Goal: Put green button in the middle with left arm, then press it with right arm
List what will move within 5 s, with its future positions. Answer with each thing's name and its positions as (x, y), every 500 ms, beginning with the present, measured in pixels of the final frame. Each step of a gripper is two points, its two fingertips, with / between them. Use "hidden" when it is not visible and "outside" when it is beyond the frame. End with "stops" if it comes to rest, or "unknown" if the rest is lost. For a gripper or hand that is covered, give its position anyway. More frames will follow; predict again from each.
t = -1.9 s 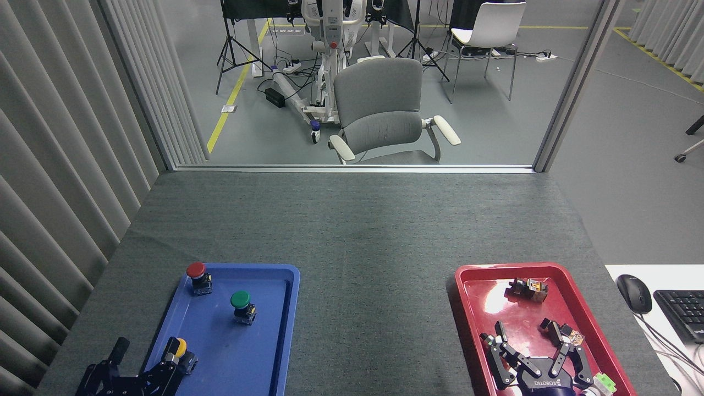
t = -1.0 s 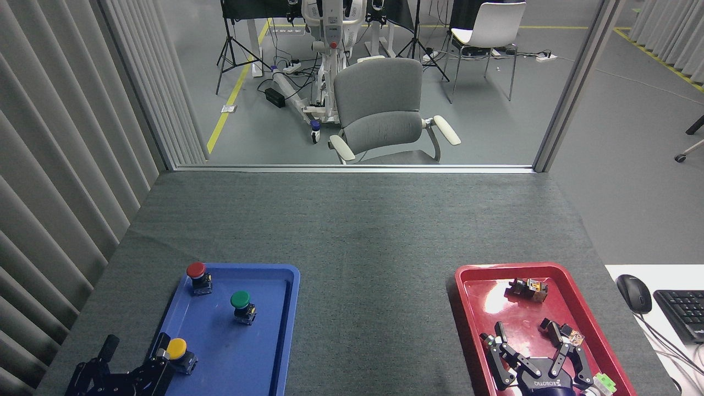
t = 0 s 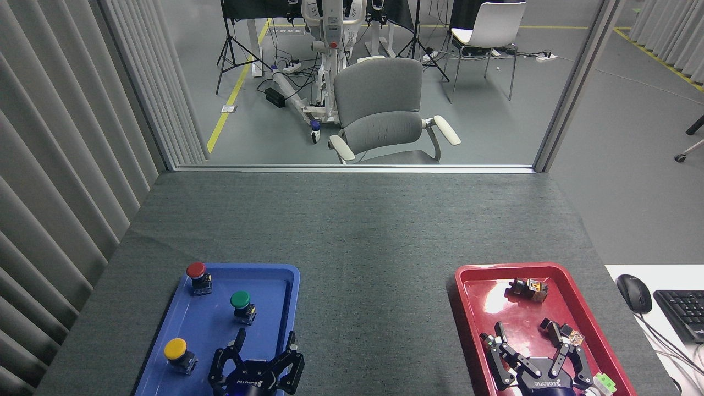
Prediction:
green push button: (243, 308) (243, 308) (243, 308) (243, 308) (242, 307) (261, 297) (354, 323) (361, 331) stops
robot's left gripper: (241, 327)/(287, 328) (242, 317)/(284, 315) (226, 312)/(268, 308) (221, 308)/(260, 304) (237, 299)/(252, 298) (266, 286)/(273, 287) (361, 313)/(367, 317) (357, 318)/(379, 329) (342, 321)/(380, 341) (305, 312)/(345, 332) (163, 305)/(207, 313)
robot's right gripper: (549, 321)/(500, 322) (548, 322)/(499, 323) (549, 323)/(500, 324) (549, 325)/(500, 326) (549, 325)/(500, 326) (549, 325)/(500, 326) (550, 326)/(501, 327) (548, 327)/(499, 328) (549, 327)/(500, 328) (548, 327)/(500, 328) (532, 325)/(491, 326)

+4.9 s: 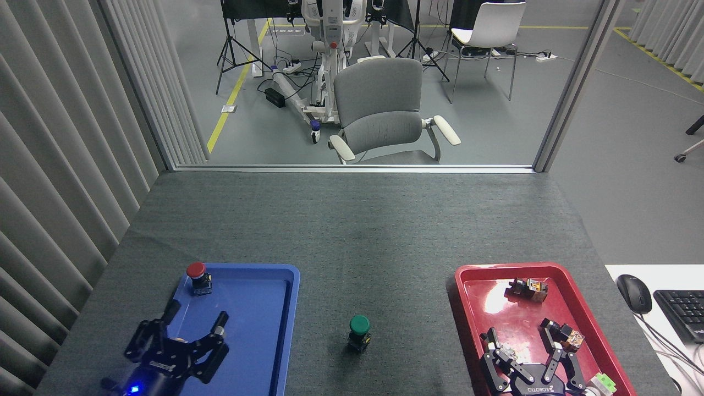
robot's left gripper: (180, 298)/(224, 308) (159, 318)/(203, 324) (147, 318)/(192, 323) stops
robot's right gripper: (541, 327)/(494, 328) (492, 311)/(457, 316) (406, 299)/(400, 301) (369, 306)/(369, 306) (361, 316)/(361, 316) (359, 320)/(359, 320) (360, 322)/(360, 322) (374, 318)/(350, 330) (397, 293)/(358, 306) (469, 295)/(427, 300) (527, 324)/(483, 326)

